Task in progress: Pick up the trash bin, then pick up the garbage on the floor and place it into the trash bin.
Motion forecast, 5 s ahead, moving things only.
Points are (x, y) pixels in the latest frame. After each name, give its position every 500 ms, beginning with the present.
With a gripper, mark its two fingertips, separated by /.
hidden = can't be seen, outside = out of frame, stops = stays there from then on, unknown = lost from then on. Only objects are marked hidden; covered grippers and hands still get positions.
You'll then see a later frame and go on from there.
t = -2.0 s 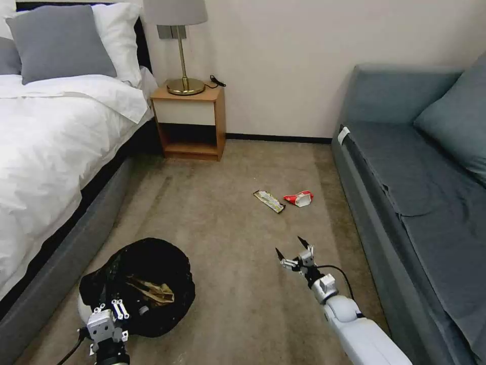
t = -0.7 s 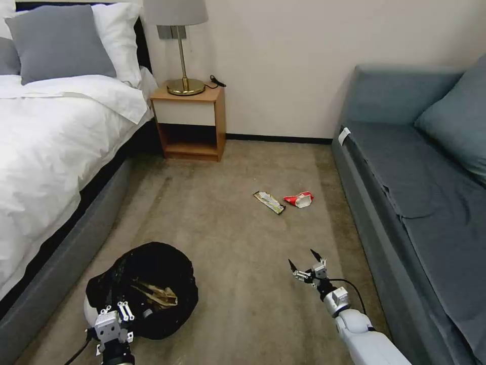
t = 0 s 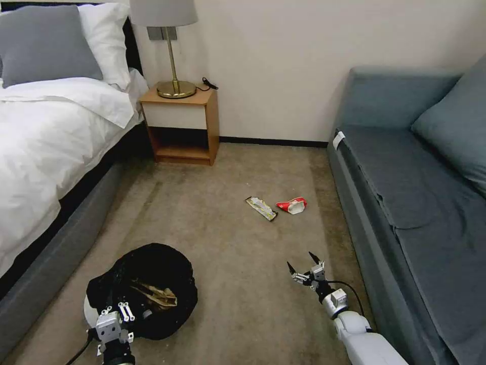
trash bin with black liner: (141, 292) (142, 293) (143, 292) (145, 291) (145, 290) (138, 287) (122, 281) (120, 280) stops
silver and yellow wrapper: (261, 208) (254, 217) (247, 249) (241, 281) (236, 306) (237, 304) stops
crushed red paper cup: (292, 206) (286, 215) (284, 246) (282, 277) (281, 301) stops
robot's left gripper: (115, 289)/(118, 289) (116, 290)/(119, 289) (115, 291)/(117, 290) (117, 288)/(119, 288) (117, 288)/(120, 287) (108, 285)/(111, 284) (90, 277)/(93, 276) (84, 265)/(87, 264) (84, 270)/(87, 270) (90, 271)/(93, 270) (91, 270)/(94, 269)
robot's right gripper: (310, 254)/(289, 264) (308, 256)/(287, 266) (304, 257)/(283, 267) (303, 256)/(282, 267) (279, 239)/(259, 258) (248, 257)/(232, 286) (241, 253)/(232, 279) (236, 268)/(229, 293) (238, 275)/(231, 301) (240, 283)/(233, 309) (242, 286)/(236, 309)

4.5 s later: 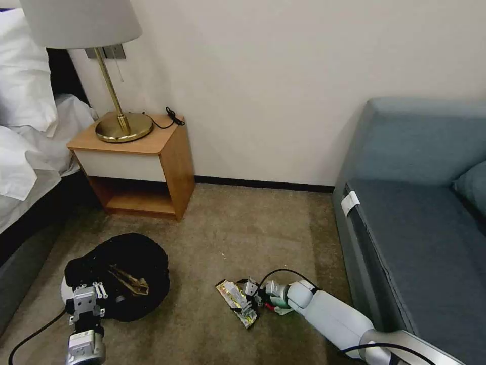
trash bin with black liner: (116, 278) (117, 277) (117, 277) (119, 276) (120, 275) (128, 270) (134, 266) (139, 262) (140, 262) (137, 263) (124, 264)
silver and yellow wrapper: (237, 304) (237, 301) (236, 298) (235, 289) (231, 268) (202, 232) (170, 242) (146, 252) (148, 259) (146, 261) (136, 264)
robot's left gripper: (90, 271)/(93, 270) (91, 270)/(94, 269) (90, 269)/(93, 269) (89, 270)/(92, 269) (92, 269)/(95, 268) (99, 264)/(102, 264) (108, 258)/(110, 258) (108, 257)/(111, 257) (109, 256)/(112, 255) (105, 258)/(108, 258) (91, 259)/(94, 258)
robot's right gripper: (240, 283)/(233, 309) (242, 286)/(236, 309) (239, 292)/(237, 300) (238, 290)/(238, 290) (234, 269)/(234, 269) (204, 225)/(204, 225) (163, 233)/(163, 233) (151, 247)/(151, 247) (152, 254)/(146, 262) (164, 245)/(150, 267) (186, 237)/(171, 263)

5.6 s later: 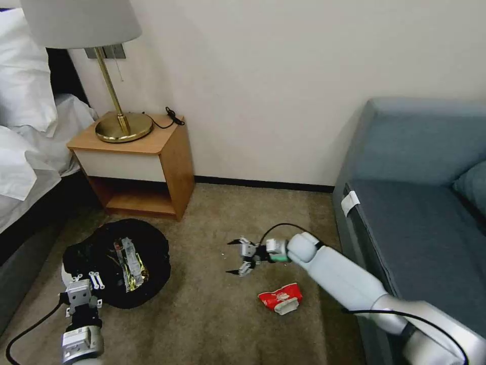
trash bin with black liner: (116, 264) (118, 265) (122, 266) (124, 266) (125, 267) (126, 266) (128, 266) (135, 266) (145, 263) (150, 259) (157, 258)
silver and yellow wrapper: (131, 264) (133, 265) (136, 267) (137, 267) (138, 268) (139, 267) (141, 267) (148, 268) (157, 264) (161, 260) (168, 259)
crushed red paper cup: (280, 300) (280, 300) (280, 300) (279, 300) (278, 300) (275, 296) (261, 274) (247, 243) (212, 219) (162, 236) (157, 248)
robot's left gripper: (86, 259)/(89, 258) (90, 259)/(93, 259) (94, 260)/(96, 260) (98, 261)/(100, 260) (95, 261)/(98, 260) (98, 259)/(100, 258) (99, 258)/(101, 258) (106, 259)/(109, 259) (118, 255)/(121, 255) (125, 250)/(127, 250) (133, 249)/(136, 249)
robot's right gripper: (236, 245)/(236, 272) (270, 266)/(276, 294) (276, 282)/(284, 310) (283, 285)/(291, 312) (283, 293)/(288, 308) (281, 297)/(281, 297) (266, 277)/(266, 278) (251, 249)/(251, 249) (218, 220)/(218, 220) (159, 248)/(159, 248) (157, 262)/(157, 262)

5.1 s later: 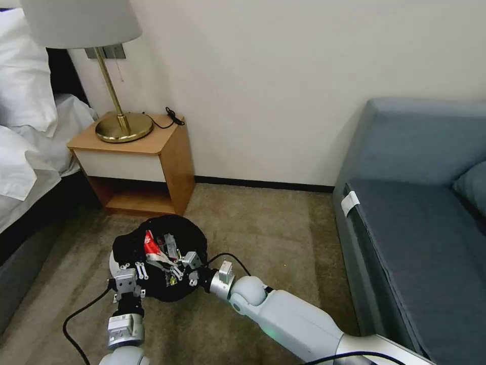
trash bin with black liner: (159, 259) (158, 262) (141, 264) (125, 265) (122, 269) (127, 267) (121, 274) stops
silver and yellow wrapper: (170, 259) (172, 263) (157, 264) (142, 265) (138, 267) (141, 264) hidden hidden hidden hidden hidden
crushed red paper cup: (158, 250) (167, 257) (146, 271) (126, 286) hidden hidden hidden hidden hidden hidden hidden
robot's left gripper: (134, 249)/(136, 249) (131, 253)/(134, 253) (122, 257)/(125, 257) (86, 267)/(89, 265) (81, 277)/(82, 275) (88, 283)/(88, 281) (72, 284)/(89, 268) (71, 264)/(110, 248) (117, 231)/(155, 223) (133, 229)/(169, 223) (132, 230)/(169, 223)
robot's right gripper: (160, 261)/(160, 261) (175, 252)/(165, 264) (189, 229)/(168, 250) (221, 194)/(197, 208) (243, 203)/(219, 216) (254, 194)/(229, 205) (274, 190)/(248, 191) (289, 199)/(262, 194) (308, 216)/(279, 210) stops

